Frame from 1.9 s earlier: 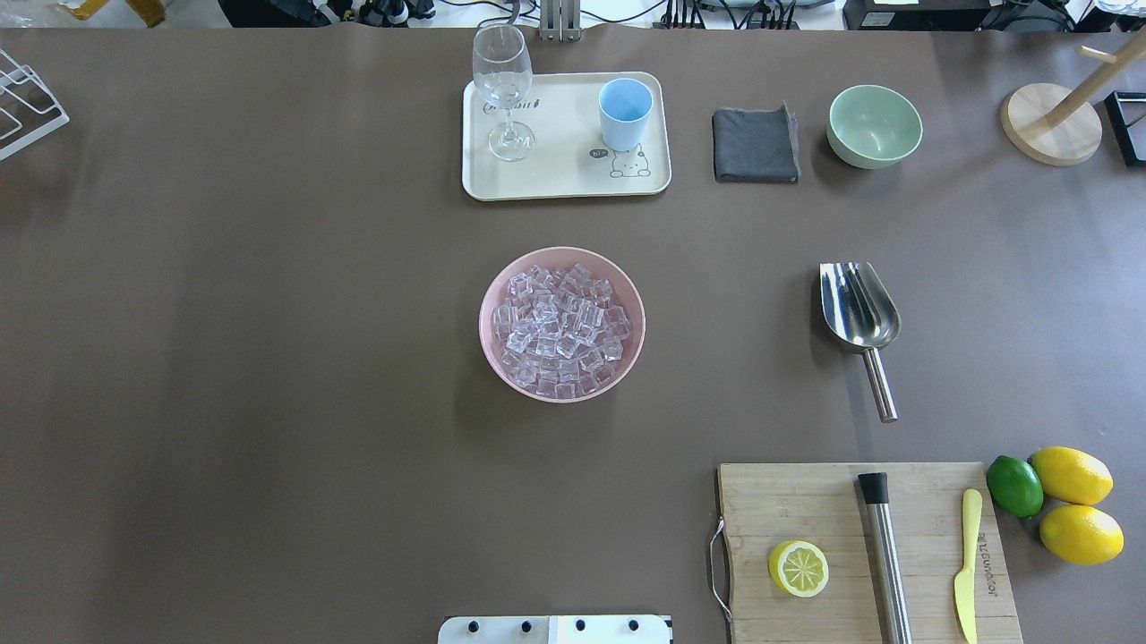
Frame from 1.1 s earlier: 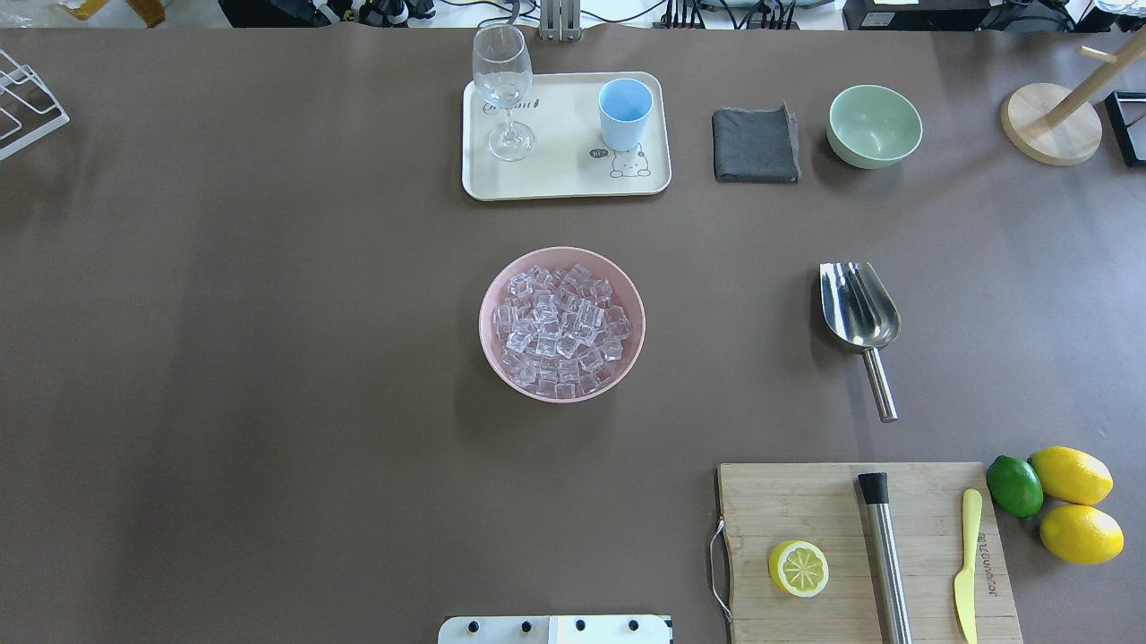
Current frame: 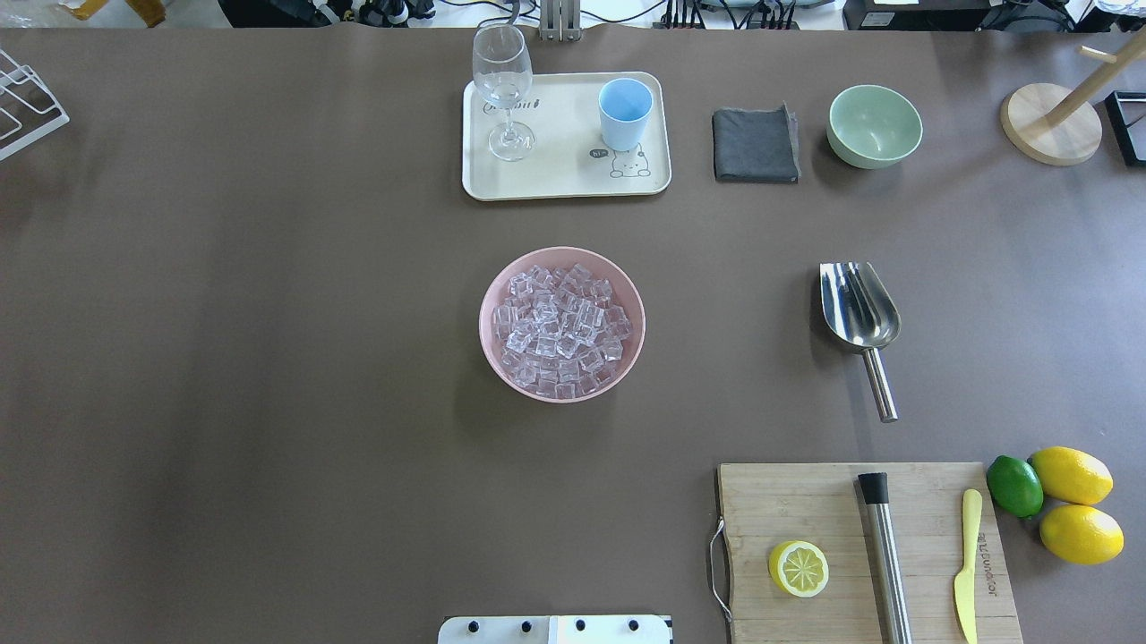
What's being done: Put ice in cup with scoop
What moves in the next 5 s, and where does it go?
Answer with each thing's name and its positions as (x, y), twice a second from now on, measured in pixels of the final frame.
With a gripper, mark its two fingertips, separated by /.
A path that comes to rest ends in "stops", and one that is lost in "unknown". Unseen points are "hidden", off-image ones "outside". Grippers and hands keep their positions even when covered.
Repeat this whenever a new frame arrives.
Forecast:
metal scoop: (863, 324) (863, 324) (863, 324) (863, 324) (863, 324) (863, 324) (863, 322) (864, 317) (865, 312) (875, 272) (883, 225)
left gripper: outside outside (57, 280)/(27, 213) (197, 340)/(173, 278) (296, 365)/(277, 306) (363, 370)/(349, 309) (415, 373)/(403, 312) (441, 363)/(430, 305) (466, 353)/(457, 299) (480, 363)/(475, 306) (486, 376)/(486, 316)
right gripper: outside outside (1032, 265)/(1108, 267) (916, 321)/(990, 321) (854, 369)/(926, 364) (848, 395)/(920, 386) (856, 398)/(920, 390) (864, 392)/(910, 385) (872, 386)/(900, 380) (896, 349)/(918, 339) (924, 302)/(944, 287)

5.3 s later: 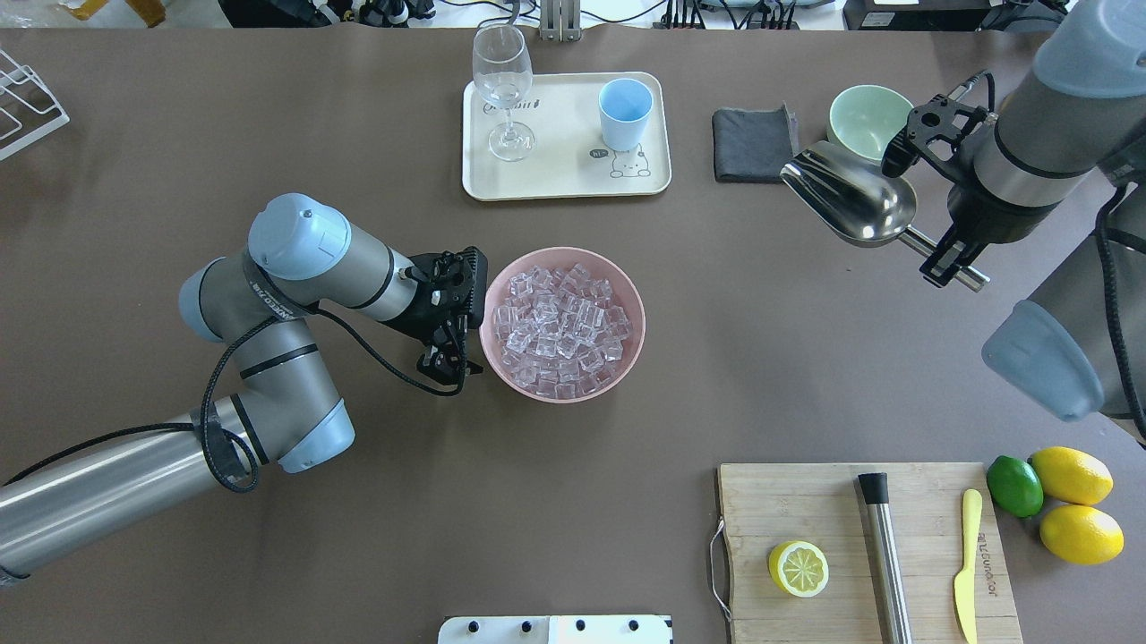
metal scoop: (868, 207) (858, 207) (806, 230) (738, 263) (697, 292) (675, 307) (654, 308) (633, 309) (623, 308) (618, 306) (612, 305)
left gripper: (482, 370)/(483, 313) (482, 342)/(487, 318) stops
right gripper: (937, 272)/(953, 252) (958, 243)/(964, 219) (905, 238)/(905, 216) (833, 267)/(830, 245) (792, 297)/(788, 276) (769, 308)/(764, 287) (745, 305)/(740, 284) (722, 302)/(717, 281) (711, 302)/(705, 281) (704, 301)/(700, 280) (696, 303)/(693, 281)

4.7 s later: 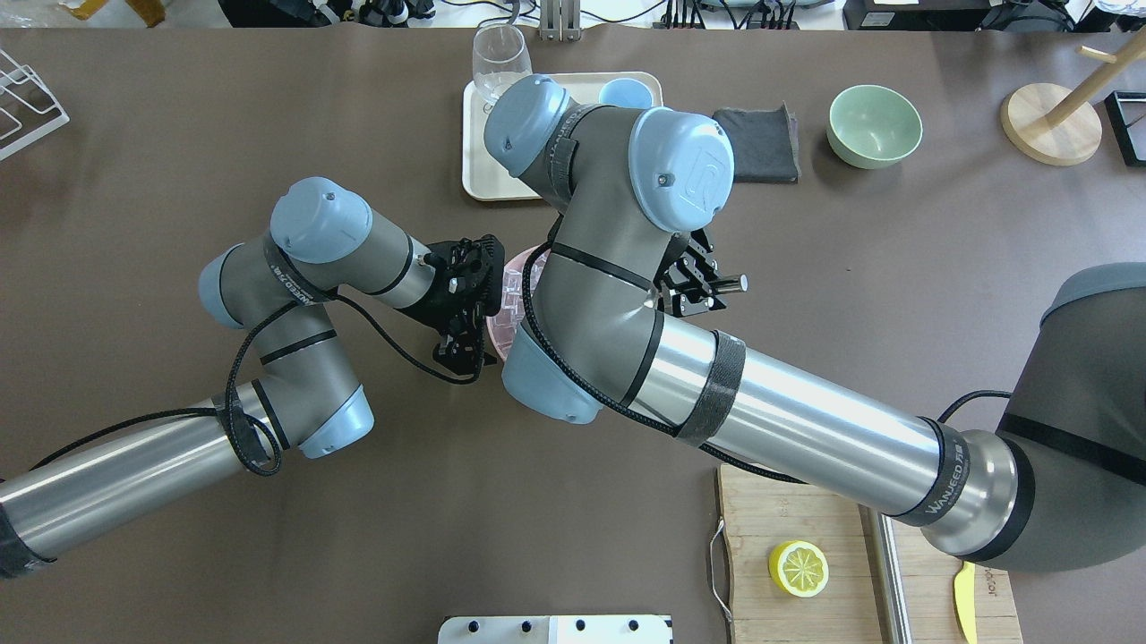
metal scoop: (616, 306) (610, 304) (604, 303) (603, 301) (602, 303) (595, 307) (587, 307) (582, 290) (594, 270) (652, 213) (711, 125)
left gripper: (483, 333)/(485, 320) (483, 333)/(484, 320) (482, 333)/(484, 320) (481, 333)/(482, 320) (480, 333)/(482, 320) (479, 333)/(481, 320) (478, 332)/(480, 320) (477, 328)/(479, 315) (476, 323)/(478, 311) (478, 326)/(479, 307) (461, 315)/(460, 271)
right gripper: (702, 301)/(698, 279) (693, 304)/(691, 282) (684, 307)/(683, 285) (681, 313)/(683, 291) (678, 325)/(682, 304) (665, 339)/(672, 319) (650, 349)/(659, 330) (651, 340)/(663, 321) (664, 330)/(678, 310) (724, 285)/(740, 267) (773, 211)/(791, 196)

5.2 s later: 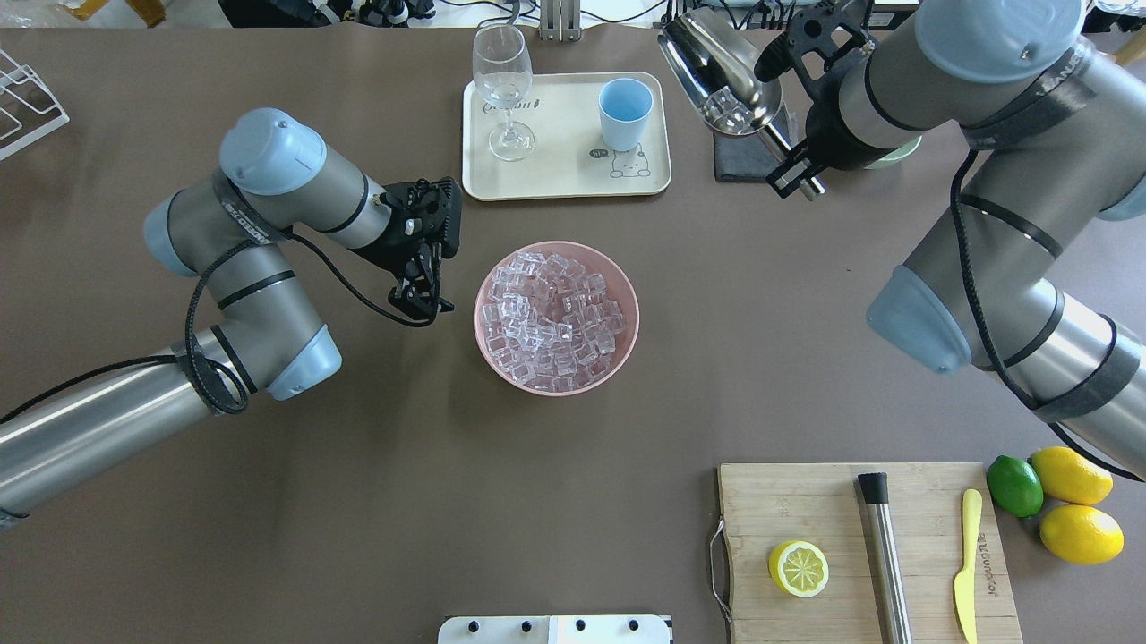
metal scoop: (731, 89) (751, 84) (735, 90) (713, 94) (698, 102) (689, 110) (679, 118) (674, 112) (717, 88) (821, 109) (877, 174)
left gripper: (451, 308)/(449, 252) (377, 267)/(370, 207) (266, 212)/(255, 146) (158, 176)/(131, 110) (47, 206)/(18, 143) outside outside outside outside outside outside
right gripper: (788, 181)/(806, 166) (793, 166)/(811, 151) (769, 159)/(787, 146) (748, 156)/(765, 143) (738, 161)/(754, 147) (732, 164)/(748, 149) (727, 167)/(742, 151) (725, 156)/(740, 140) (768, 138)/(784, 124) (863, 172)/(881, 159) (905, 249)/(924, 239)

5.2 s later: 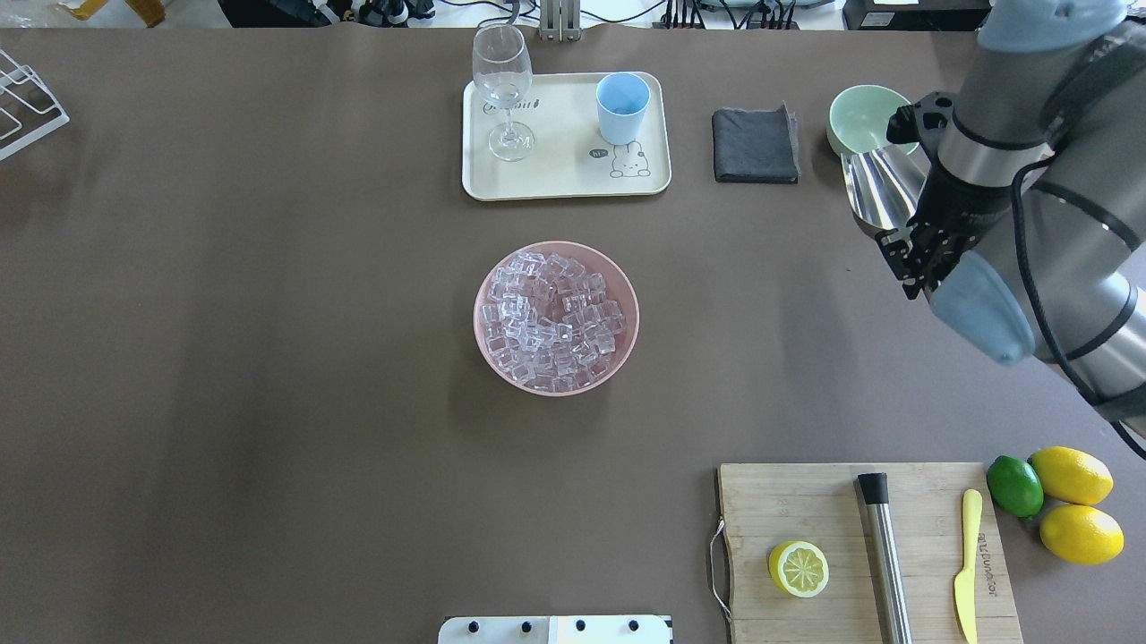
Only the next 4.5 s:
metal scoop: (888, 204) (870, 279) (860, 299) stops
right gripper: (910, 283)/(929, 274) (892, 353)/(913, 346) (878, 370)/(900, 364) (867, 369)/(893, 364) (854, 337)/(913, 336) (914, 251)/(993, 254) outside outside outside outside

